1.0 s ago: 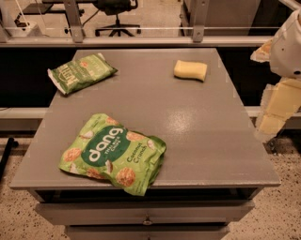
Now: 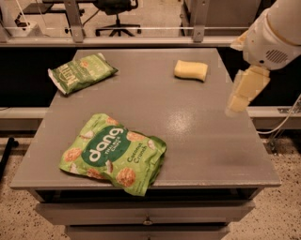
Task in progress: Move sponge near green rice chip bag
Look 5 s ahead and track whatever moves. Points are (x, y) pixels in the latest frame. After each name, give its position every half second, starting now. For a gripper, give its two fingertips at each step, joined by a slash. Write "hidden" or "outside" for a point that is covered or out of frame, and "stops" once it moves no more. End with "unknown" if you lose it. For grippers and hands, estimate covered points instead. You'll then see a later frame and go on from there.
yellow sponge: (190, 71) (190, 71) (190, 71) (190, 71) (188, 71) (187, 72) (188, 76) (183, 88) (168, 112) (160, 118) (157, 119)
robot gripper with yellow fingers: (230, 113)/(232, 46) (215, 103)/(220, 52) (199, 92)/(208, 59) (189, 84)/(198, 64) (188, 80)/(194, 68) (189, 76)/(192, 69) (191, 79)/(194, 72) (188, 90)/(189, 81) (175, 114)/(174, 101) (166, 121)/(165, 105) (164, 124)/(161, 106)

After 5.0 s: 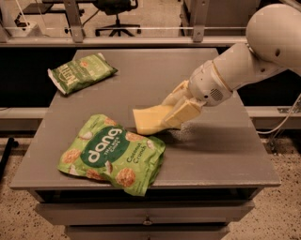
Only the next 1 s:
robot gripper with yellow fingers: (164, 124)/(161, 106) (166, 128)/(163, 97) (174, 137)/(169, 80)

